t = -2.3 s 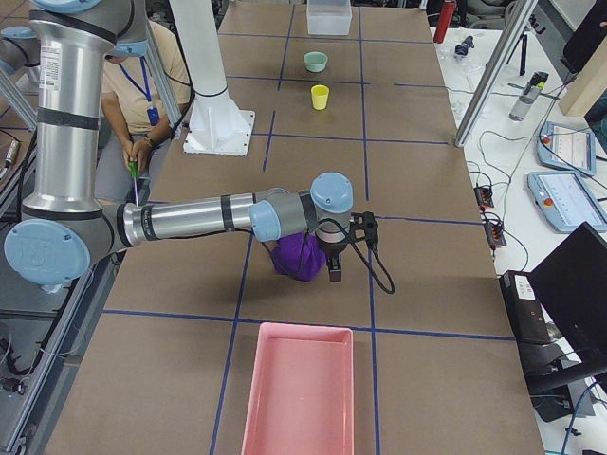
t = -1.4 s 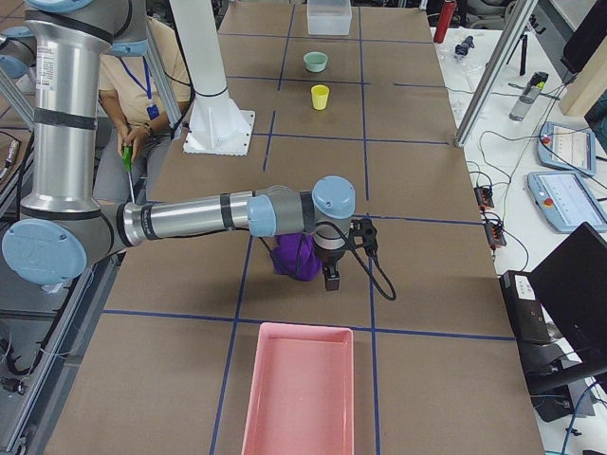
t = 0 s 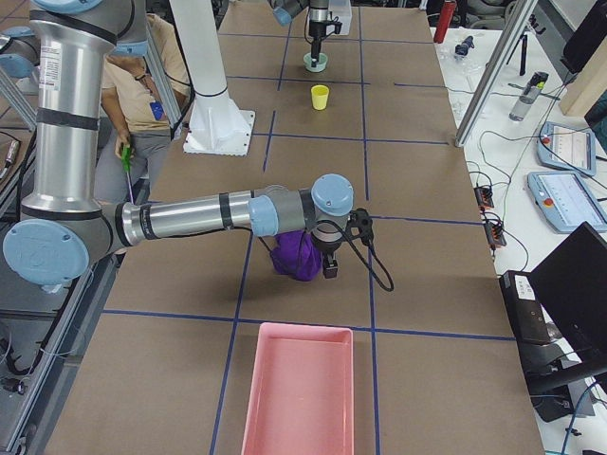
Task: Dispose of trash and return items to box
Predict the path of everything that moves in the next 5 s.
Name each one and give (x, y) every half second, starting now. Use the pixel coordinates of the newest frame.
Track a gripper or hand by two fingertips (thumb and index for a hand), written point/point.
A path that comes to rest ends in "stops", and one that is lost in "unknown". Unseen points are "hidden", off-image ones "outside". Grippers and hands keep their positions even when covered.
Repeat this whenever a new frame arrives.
yellow cup: (320, 97) (320, 97) (320, 97) (320, 97) (327, 72) (334, 47) (339, 29) hidden hidden hidden (322, 13)
robot's left gripper: (316, 68)/(314, 73) (320, 79)/(318, 85) (321, 86)/(319, 92) (318, 95)/(315, 102) (317, 99)/(317, 99) (332, 66)/(332, 67) (340, 26)/(339, 26) outside outside (326, 10)/(326, 10) (322, 19)/(322, 19)

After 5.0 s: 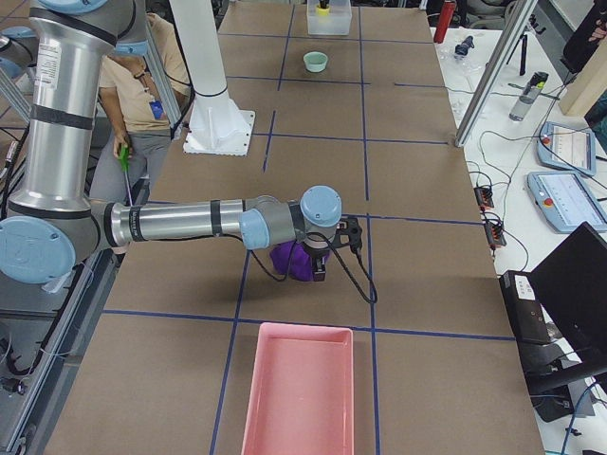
purple cloth: (299, 256) (299, 256) (299, 256) (299, 256) (299, 256) (299, 256) (299, 256) (299, 256) (298, 253) (296, 246) (298, 305)
robot's left gripper: (322, 20)/(322, 20) (322, 21)/(322, 22) (326, 17)/(322, 21) outside/(327, 3) outside outside (334, 1)/(330, 6) (333, 5)/(330, 10) (332, 14)/(328, 18) (330, 20)/(326, 24) (329, 21)/(326, 25)
robot's right gripper: (313, 245)/(317, 275) (313, 245)/(317, 275) (313, 245)/(317, 275) (313, 245)/(316, 275) (313, 242)/(315, 272) (303, 227)/(302, 255) (296, 232)/(294, 257) (303, 238)/(301, 261) (298, 251)/(297, 255) (303, 230)/(303, 231) (309, 256)/(309, 258)

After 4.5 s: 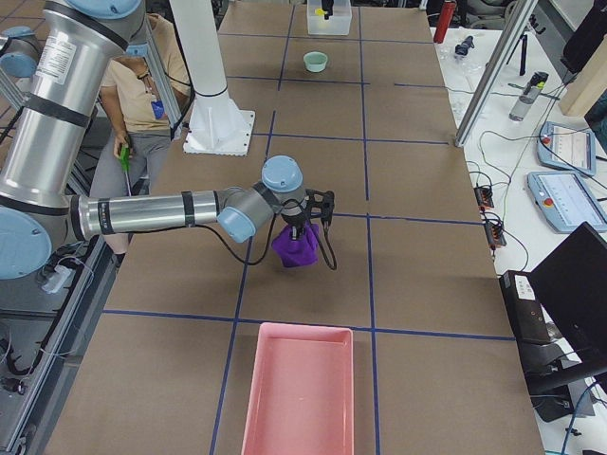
purple cloth: (296, 246) (298, 305) (298, 362) (282, 400) (286, 402) (291, 405) stops
robot's left gripper: (330, 20)/(326, 24) (329, 21)/(326, 25) (328, 24)/(324, 28) (325, 30)/(321, 33) (323, 36)/(319, 40) (323, 42)/(320, 49) (319, 50)/(316, 57) (317, 56)/(315, 63) (316, 62)/(315, 65) (315, 65)/(314, 66) (316, 56)/(316, 56)
robot's right gripper: (303, 230)/(303, 231) (309, 256)/(309, 258) (306, 339)/(307, 341) (291, 379)/(291, 380) (290, 372)/(291, 383) (298, 344)/(300, 382) (298, 340)/(301, 379) stops

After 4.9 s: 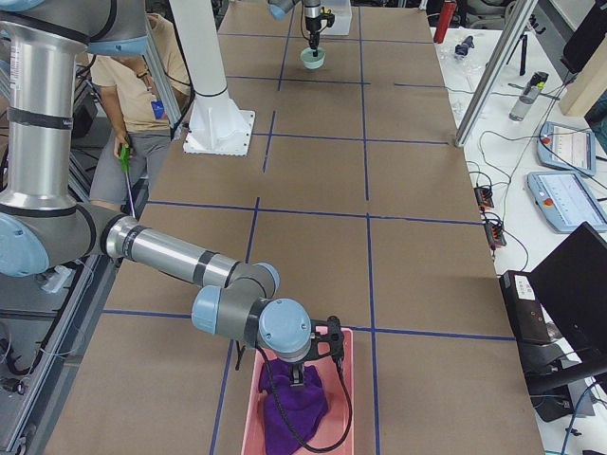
mint green bowl: (312, 58) (318, 29) (322, 12) (323, 4) (323, 2) (322, 2) (321, 4) stops
robot's left gripper: (315, 60)/(315, 60) (324, 31)/(323, 32) (327, 10)/(326, 11) outside outside outside (321, 1)/(321, 1) outside/(323, 1) outside stops
robot's right gripper: (297, 338)/(300, 376) (297, 337)/(300, 375) (314, 303)/(317, 340) (321, 287)/(323, 323) (320, 286)/(322, 322) (318, 286)/(319, 321) (317, 286)/(318, 321) (316, 286)/(317, 321) (322, 283)/(325, 318) (317, 275)/(319, 310) (309, 252)/(310, 284)

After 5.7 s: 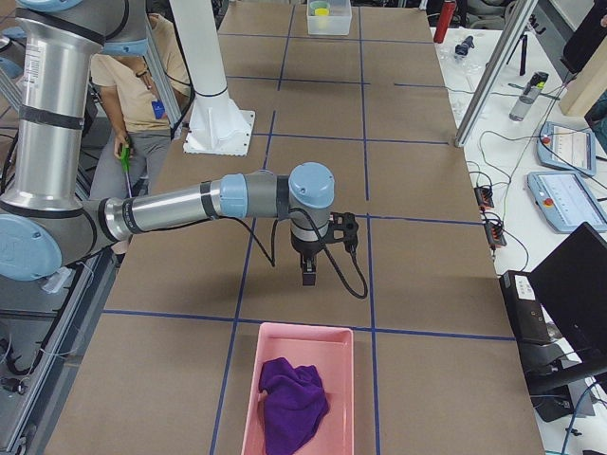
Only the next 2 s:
hand on the right: (124, 59)/(115, 56) (125, 59)/(116, 56) (126, 60)/(117, 57) (125, 65)/(117, 65) (124, 73)/(116, 77)

